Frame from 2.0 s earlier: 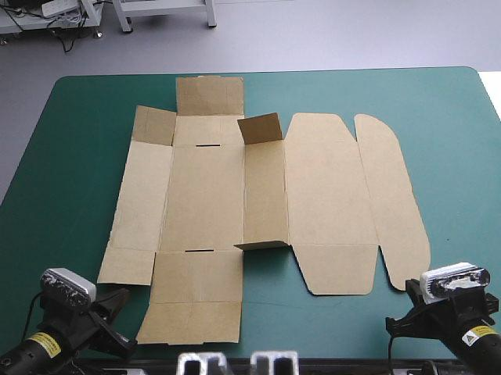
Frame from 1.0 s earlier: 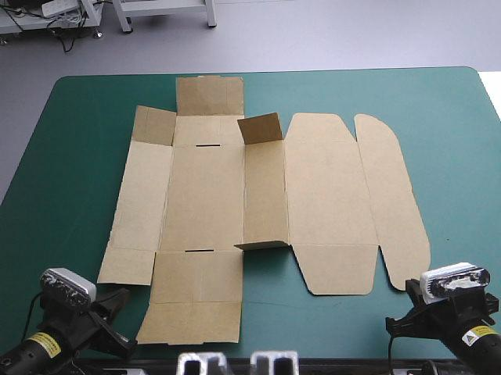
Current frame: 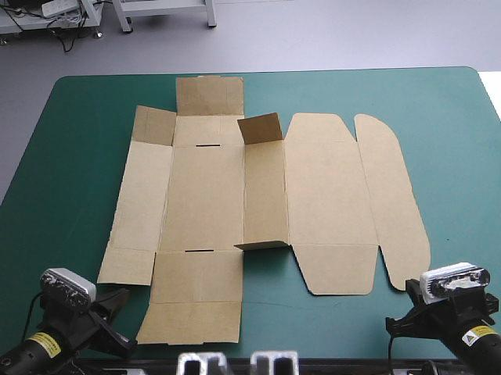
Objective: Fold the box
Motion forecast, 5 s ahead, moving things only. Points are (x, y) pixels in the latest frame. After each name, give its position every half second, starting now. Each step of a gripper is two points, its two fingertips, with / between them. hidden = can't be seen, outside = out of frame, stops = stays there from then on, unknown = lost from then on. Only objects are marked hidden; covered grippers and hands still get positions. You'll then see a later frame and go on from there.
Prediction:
left gripper: (124, 289)/(128, 292) (106, 256)/(110, 260) (101, 243)/(106, 246) (71, 220)/(77, 222) (109, 188)/(115, 190) (128, 183)/(133, 184) (131, 193)/(135, 195) (113, 194)/(111, 197) (99, 196)/(92, 199) (117, 204)/(109, 206) (135, 212)/(126, 213)

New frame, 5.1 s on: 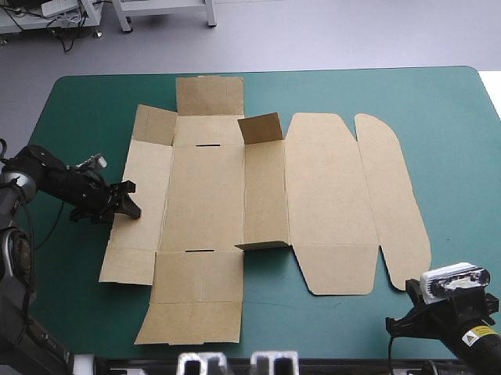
brown cardboard box: (261, 206) (271, 205) (257, 196) (276, 207) (281, 229) (287, 245) (280, 252) (280, 252) (280, 252) (274, 252) (272, 251)
left gripper: (140, 214)/(131, 215) (159, 215)/(155, 216) (147, 185)/(144, 186) (182, 135)/(180, 134) (233, 135)/(232, 132) (260, 147)/(260, 144) (257, 158)/(256, 154) stops
right gripper: (406, 282)/(412, 280) (406, 282)/(412, 280) (406, 282)/(412, 280) (405, 284)/(410, 281) (407, 278)/(413, 275) (418, 248)/(423, 245) (427, 166)/(431, 163) (403, 123)/(405, 120) (393, 144)/(395, 140) (388, 176)/(388, 172) (375, 201)/(376, 197)

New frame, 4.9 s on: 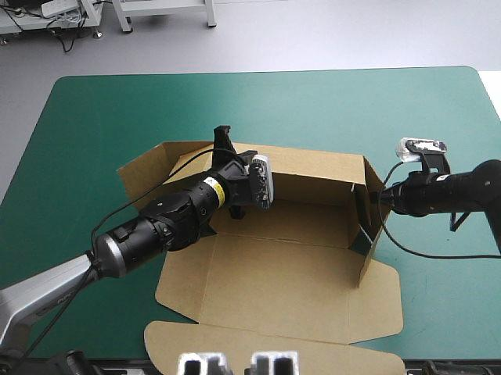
brown cardboard box: (272, 252) (271, 249) (271, 248) (270, 248) (270, 247) (271, 246) (275, 247) (280, 248) (281, 248) (281, 248) (282, 243)
left gripper: (258, 155)/(258, 152) (259, 155)/(259, 152) (260, 154)/(260, 151) (260, 154)/(260, 151) (261, 153)/(261, 150) (261, 149)/(261, 146) (265, 150)/(264, 145) (281, 160)/(275, 142) (292, 167)/(275, 132) (247, 135)/(231, 112) (137, 114)/(131, 110)
right gripper: (376, 199)/(377, 195) (374, 207)/(376, 202) (374, 205)/(377, 200) (360, 211)/(366, 206) (355, 215)/(377, 201) (348, 203)/(366, 194) (352, 192)/(369, 188) (354, 190)/(371, 186) (355, 190)/(371, 186) (356, 188)/(370, 185) (357, 181)/(367, 179)

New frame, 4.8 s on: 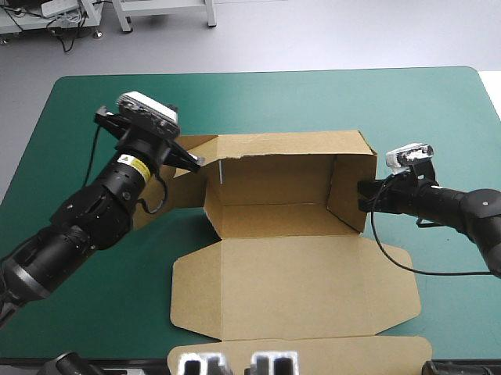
brown cardboard box: (282, 246) (283, 239) (288, 238) (291, 235) (291, 233) (291, 234) (291, 235) (281, 224) (254, 200) (251, 192) (256, 189)
left gripper: (177, 110)/(171, 105) (73, 119)/(68, 118) (83, 154)/(78, 152) (87, 182)/(84, 180) (87, 192)/(84, 189) (94, 189)/(91, 186) (100, 185)/(98, 182) (97, 165)/(96, 162) (82, 146)/(82, 142) (100, 133)/(99, 129) (118, 127)/(117, 123)
right gripper: (358, 186)/(369, 184) (355, 172)/(363, 170) (349, 164)/(355, 162) (345, 148)/(353, 148) (345, 135)/(355, 135) (344, 142)/(352, 141) (343, 148)/(349, 147) (339, 143)/(345, 141) (337, 121)/(344, 119) (341, 114)/(348, 112) (345, 111)/(352, 110)

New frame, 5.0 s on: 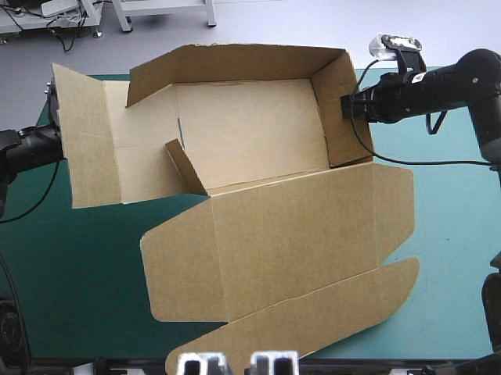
brown cardboard box: (254, 189) (271, 187) (272, 182) (273, 178) (273, 176) (276, 175) (281, 175) (290, 182) (296, 186) (299, 187) (301, 187)
left gripper: (114, 127)/(114, 123) (149, 123)/(148, 119) (155, 121)/(154, 117) (161, 120)/(160, 116) (168, 116)/(168, 112) (168, 116)/(168, 112) (168, 116)/(167, 112) (164, 111)/(163, 107) (166, 111)/(164, 106) (171, 117)/(169, 109) (176, 122)/(173, 112)
right gripper: (344, 112)/(352, 110) (347, 109)/(354, 107) (346, 107)/(353, 105) (345, 106)/(352, 104) (345, 106)/(352, 104) (348, 104)/(355, 103) (365, 101)/(372, 100) (383, 103)/(390, 102) (389, 105)/(396, 104) stops

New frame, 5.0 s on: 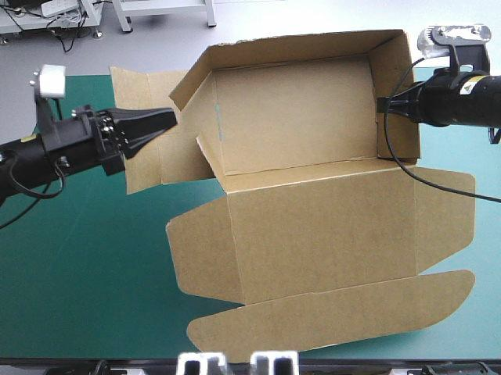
brown cardboard box: (301, 187) (302, 185) (304, 182) (305, 177) (303, 169) (305, 168) (307, 168) (308, 169) (304, 170) (293, 176) (278, 185)
left gripper: (177, 122)/(174, 112) (159, 112)/(157, 105) (141, 103)/(139, 97) (137, 97)/(136, 93) (155, 96)/(154, 92) (171, 99)/(170, 95) (188, 103)/(187, 97) (195, 104)/(195, 98) (197, 104)/(192, 96) (198, 114)/(189, 102) (193, 127)/(181, 118)
right gripper: (389, 105)/(396, 104) (399, 109)/(407, 107) (410, 112)/(417, 111) (412, 110)/(420, 108) (403, 100)/(411, 98) (398, 97)/(406, 95) (393, 95)/(401, 94) (390, 95)/(398, 93) (386, 95)/(394, 93) (374, 98)/(382, 97) (344, 108)/(352, 105)

